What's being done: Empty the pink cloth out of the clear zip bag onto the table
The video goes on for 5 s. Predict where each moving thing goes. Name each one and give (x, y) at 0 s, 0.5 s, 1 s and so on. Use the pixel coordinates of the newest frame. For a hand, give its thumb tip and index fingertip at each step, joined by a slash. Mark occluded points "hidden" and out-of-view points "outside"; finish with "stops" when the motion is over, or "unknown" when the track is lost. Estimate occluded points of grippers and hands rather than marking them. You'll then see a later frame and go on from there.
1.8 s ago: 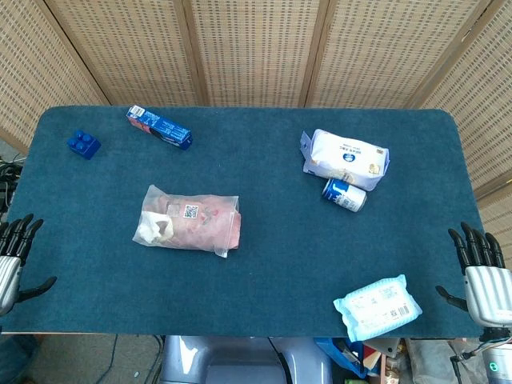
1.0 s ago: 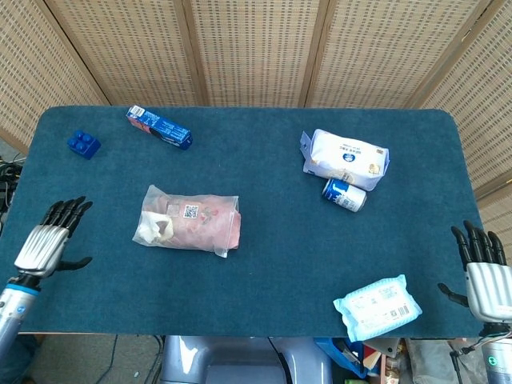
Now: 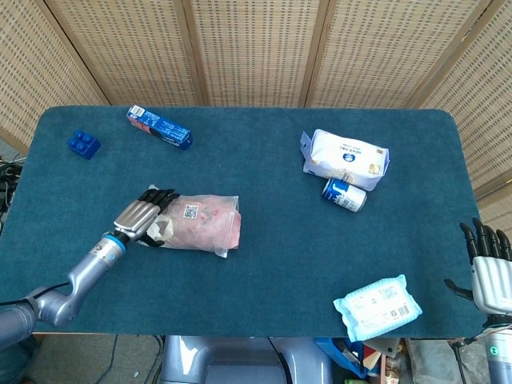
clear zip bag: (187, 222) (191, 222) (192, 222) (208, 213) (233, 209) (257, 208) (275, 207) (284, 209) (283, 210) (281, 208) (285, 211)
pink cloth: (197, 222) (199, 222) (201, 222) (218, 215) (244, 211) (269, 209) (286, 209) (296, 210) (295, 211) (293, 210) (297, 213)
left robot hand: (163, 243)/(179, 195) (177, 241)/(191, 196) (179, 234)/(185, 204) (189, 230)/(193, 199) (212, 226)/(218, 195) (235, 223)/(242, 192) (252, 222)/(260, 191) (261, 223)/(270, 192) (260, 223)/(269, 193) (258, 222)/(266, 191) (263, 225)/(271, 195)
right robot hand: (446, 280)/(461, 223) (447, 279)/(463, 223) (440, 280)/(455, 224) (418, 263)/(427, 206) (384, 249)/(385, 198) (351, 238)/(346, 193) (328, 233)/(323, 189) (320, 233)/(321, 186) (320, 235)/(320, 187) (319, 237)/(318, 188) (322, 241)/(320, 190)

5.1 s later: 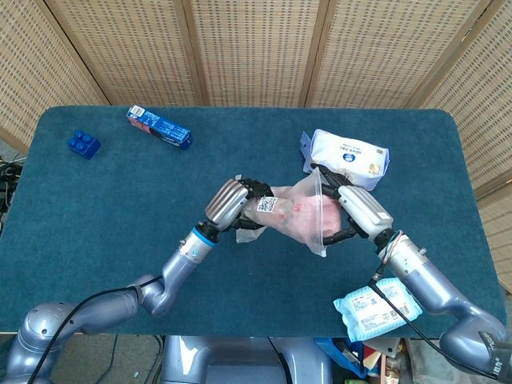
clear zip bag: (286, 212) (286, 216) (280, 223) (277, 254) (241, 261) (233, 262) (236, 262) (239, 262) (242, 260) (221, 241) (158, 212)
pink cloth: (298, 214) (297, 217) (291, 223) (280, 249) (245, 256) (237, 258) (240, 257) (243, 256) (246, 255) (251, 237) (291, 218)
left robot hand: (264, 226)/(273, 196) (263, 229)/(278, 195) (252, 235)/(271, 192) (206, 239)/(224, 188) (168, 241)/(186, 192) (178, 258)/(202, 214) (199, 257)/(216, 227) (214, 256)/(225, 237) (216, 253)/(223, 243) (179, 227)/(183, 222) (104, 195)/(106, 190)
right robot hand: (322, 242)/(321, 190) (322, 241)/(320, 197) (312, 243)/(309, 204) (285, 251)/(279, 218) (250, 262)/(241, 229) (240, 262)/(232, 230) (245, 261)/(237, 229) (249, 260)/(242, 228) (254, 258)/(247, 226) (277, 244)/(272, 211) (323, 221)/(323, 189)

